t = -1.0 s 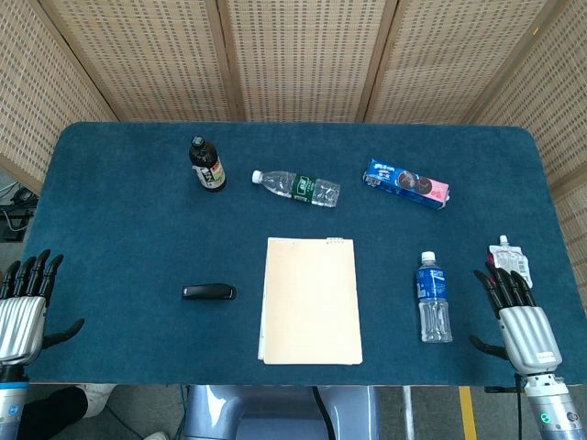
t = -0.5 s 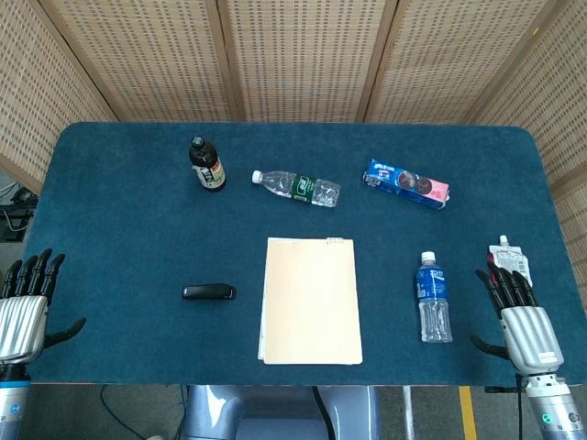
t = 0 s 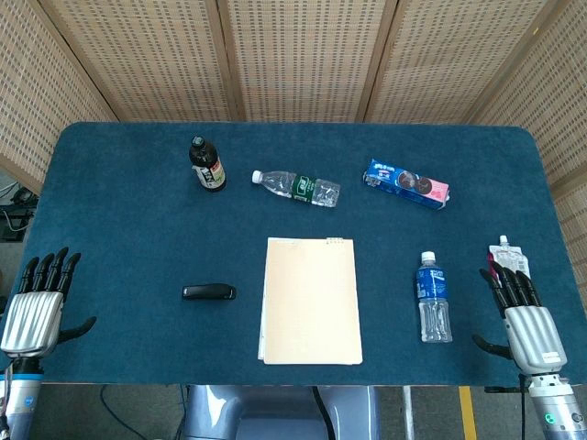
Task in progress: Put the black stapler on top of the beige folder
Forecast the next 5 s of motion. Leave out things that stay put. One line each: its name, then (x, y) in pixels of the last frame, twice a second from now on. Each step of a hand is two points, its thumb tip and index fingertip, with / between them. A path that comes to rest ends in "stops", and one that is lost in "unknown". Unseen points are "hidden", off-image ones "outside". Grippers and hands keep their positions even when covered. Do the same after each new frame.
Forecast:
black stapler: (209, 291) (209, 291) (209, 291) (209, 291) (213, 290) (226, 283) (258, 284) (293, 300) (301, 310) stops
left hand: (95, 318)/(80, 254) (132, 305)/(127, 240) (179, 302)/(182, 246) (209, 306)/(211, 266) (219, 301)/(221, 273) (233, 297)/(239, 271) (265, 298)/(272, 272) (302, 312)/(310, 285) (311, 320)/(322, 289) (291, 312)/(309, 262) (209, 298)/(217, 234)
right hand: (473, 335)/(481, 269) (473, 335)/(482, 269) (475, 335)/(484, 269) (477, 334)/(487, 267) (477, 333)/(488, 267) (478, 332)/(491, 266) (481, 331)/(495, 264) (487, 330)/(505, 262) (493, 328)/(513, 260) (492, 329)/(512, 261) (488, 330)/(505, 262)

